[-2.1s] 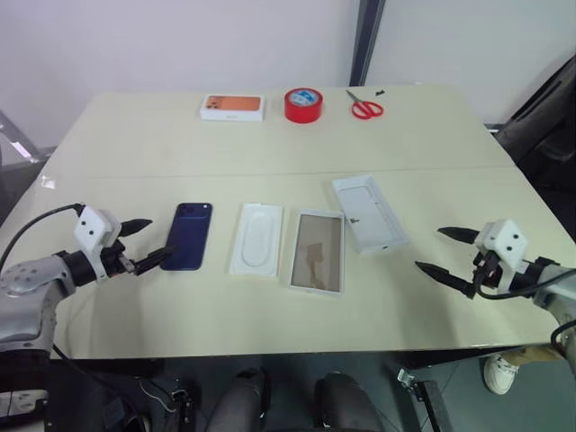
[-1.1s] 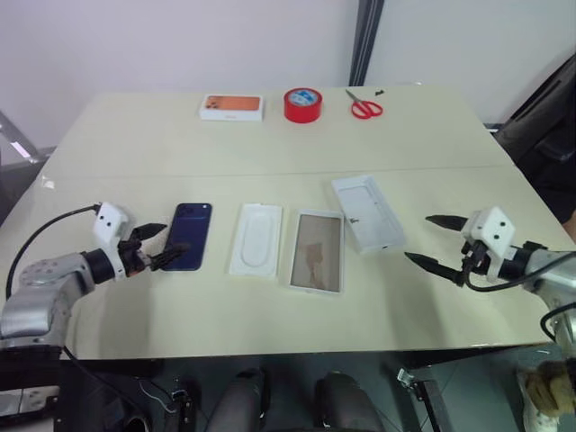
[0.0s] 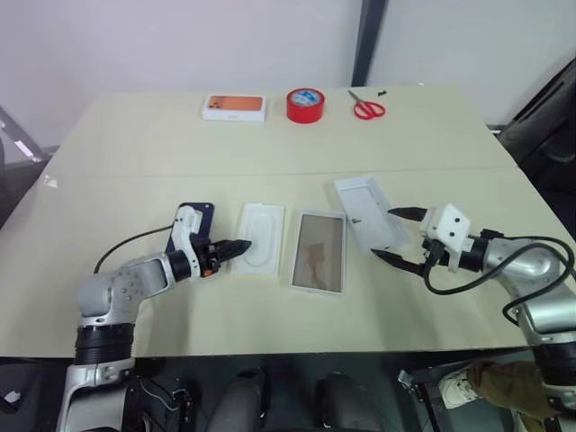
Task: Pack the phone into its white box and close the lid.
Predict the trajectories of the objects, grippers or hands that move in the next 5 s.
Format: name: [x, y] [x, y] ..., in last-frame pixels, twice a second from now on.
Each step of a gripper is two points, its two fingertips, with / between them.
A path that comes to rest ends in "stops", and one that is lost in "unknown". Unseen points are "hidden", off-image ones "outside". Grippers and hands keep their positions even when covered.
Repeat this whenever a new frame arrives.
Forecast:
white insert tray: [256, 239] [259, 240] [262, 226] [261, 211] [266, 200] [278, 212] [284, 223] [291, 229] stops
white box base with brown interior: [318, 252] [318, 252] [315, 247] [312, 242] [303, 233] [293, 231] stops
left gripper: [239, 244]/[252, 242] [247, 249]/[252, 247] [244, 236]/[248, 233] [243, 222]/[247, 219] [247, 211]/[252, 208] [260, 222]/[265, 218] [266, 230]/[272, 227] [245, 214]/[259, 216] [222, 204]/[239, 210] [211, 207]/[227, 212] [212, 207]/[229, 212]
right gripper: [387, 212]/[370, 249] [388, 212]/[371, 250] [361, 232]/[349, 259] [328, 257]/[322, 270] [301, 263]/[299, 271] [309, 248]/[306, 265] [347, 229]/[340, 255] [312, 217]/[307, 229] [289, 224]/[287, 227] [285, 233]/[285, 236] [282, 230]/[281, 233]

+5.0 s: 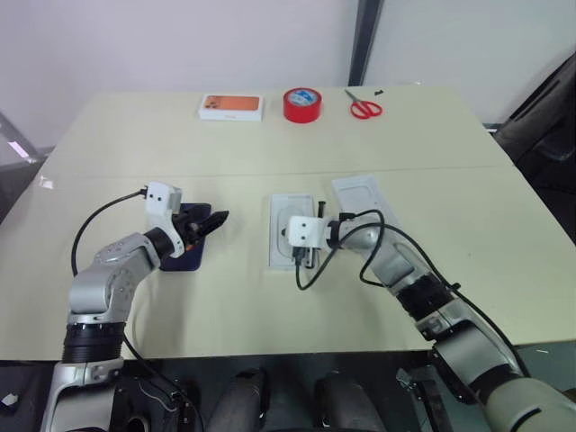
dark blue phone: [187, 237] [184, 237] [178, 239] [184, 239] [209, 236] [215, 234] [214, 232] [212, 230] [210, 224] [218, 216] [226, 214]
left gripper: [212, 207]/[229, 212] [211, 207]/[227, 212] [161, 228]/[171, 222] [166, 245]/[180, 239] [192, 245]/[205, 238] [202, 247]/[217, 240] [212, 247]/[226, 239] [215, 248]/[221, 243] [214, 241]/[220, 236] [224, 234]/[229, 229] [231, 232]/[237, 227]
right gripper: [282, 230]/[281, 233] [279, 228]/[278, 230] [231, 219]/[230, 221] [225, 234]/[224, 237] [230, 236]/[229, 239] [232, 238]/[231, 240] [231, 239]/[230, 241] [231, 235]/[230, 238] [246, 220]/[243, 233] [291, 243]/[289, 273] [297, 254]/[296, 283]

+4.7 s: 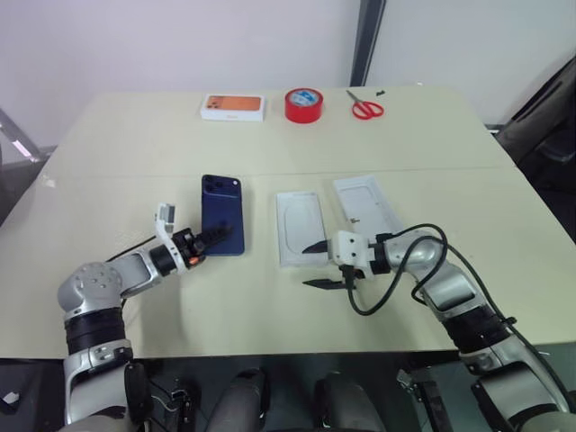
dark blue phone: [222, 215] [228, 214] [233, 212] [245, 217] [261, 230] [270, 236] [274, 236] [274, 236] [272, 237] [279, 239] [285, 240]
white insert tray: [301, 228] [292, 232] [283, 236] [279, 239] [280, 239] [280, 239] [279, 239] [279, 239] [279, 239] [285, 239] [287, 239]
white box base with brown interior: [301, 229] [292, 234] [283, 238] [279, 241] [280, 241] [280, 241] [279, 241] [279, 241] [279, 241] [285, 241] [287, 241]
left gripper: [228, 233]/[233, 228] [234, 232]/[239, 226] [239, 230]/[245, 225] [251, 235]/[257, 229] [267, 241]/[273, 235] [273, 244]/[280, 238] [274, 247]/[282, 242] [273, 250]/[282, 246] [265, 252]/[278, 248] [265, 248]/[279, 244] [263, 247]/[276, 243]
right gripper: [301, 252]/[301, 283] [294, 256]/[293, 284] [286, 260]/[285, 285] [294, 243]/[290, 271] [311, 225]/[305, 255] [312, 224]/[307, 254] [312, 223]/[306, 251] [314, 221]/[307, 249] [316, 219]/[309, 247] [316, 216]/[309, 244] [316, 216]/[311, 238]

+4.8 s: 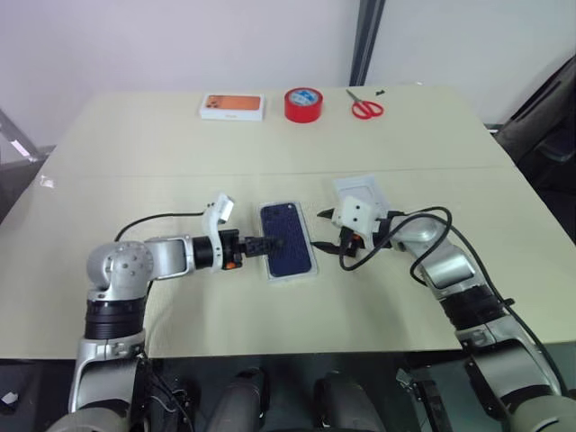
dark blue phone: [285, 240] [285, 240] [290, 238] [312, 230] [335, 231] [335, 231] [335, 231] [335, 231] [334, 231] stops
white box base with brown interior: [287, 241] [287, 241] [291, 239] [313, 231] [336, 232] [336, 233] [336, 233] [336, 233] [335, 233] stops
white box lid with blue phone picture: [370, 214] [370, 214] [372, 214] [380, 212] [386, 213] [386, 214] [386, 214] [386, 214] [386, 213] [386, 209] [348, 189]
left gripper: [267, 247]/[284, 243] [255, 246]/[264, 243] [253, 243]/[255, 241] [286, 233]/[289, 232] [307, 231]/[310, 229] [300, 231]/[304, 232] [287, 231]/[294, 246] [274, 232]/[283, 259] [272, 232]/[282, 264] [276, 230]/[288, 262] [257, 207]/[275, 235]
right gripper: [316, 215]/[310, 243] [317, 217]/[314, 231] [320, 220]/[319, 222] [335, 224]/[334, 226] [358, 227]/[357, 229] [363, 226]/[361, 231] [367, 221]/[363, 236] [371, 216]/[364, 242] [371, 219]/[364, 242] [375, 225]/[373, 234] [341, 211]/[338, 212]

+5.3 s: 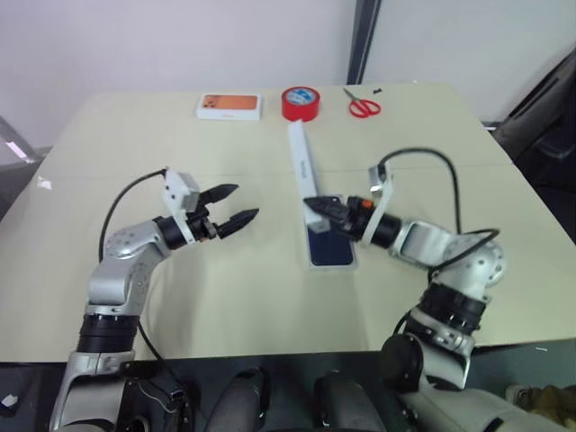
white box lid with blue phone picture: [309, 176] [289, 223] [300, 231] [316, 235] [321, 237] [323, 236] [330, 229] [335, 228] [336, 229] stops
left gripper: [239, 185]/[260, 209] [254, 202]/[269, 220] [286, 228]/[291, 232] [312, 233]/[315, 234] [284, 246]/[286, 247] [293, 246]/[295, 247] [303, 235]/[305, 236] [306, 231]/[309, 232] [304, 227]/[306, 228] [294, 214]/[301, 220] [279, 208]/[296, 224]
right gripper: [306, 203]/[302, 200] [290, 244]/[285, 241] [298, 233]/[293, 227] [360, 207]/[343, 211] [353, 213]/[347, 217] [349, 221]/[347, 224] [356, 222]/[355, 224] [360, 223]/[359, 226] [368, 216]/[366, 219] [371, 200]/[364, 208] [366, 199]/[346, 221]

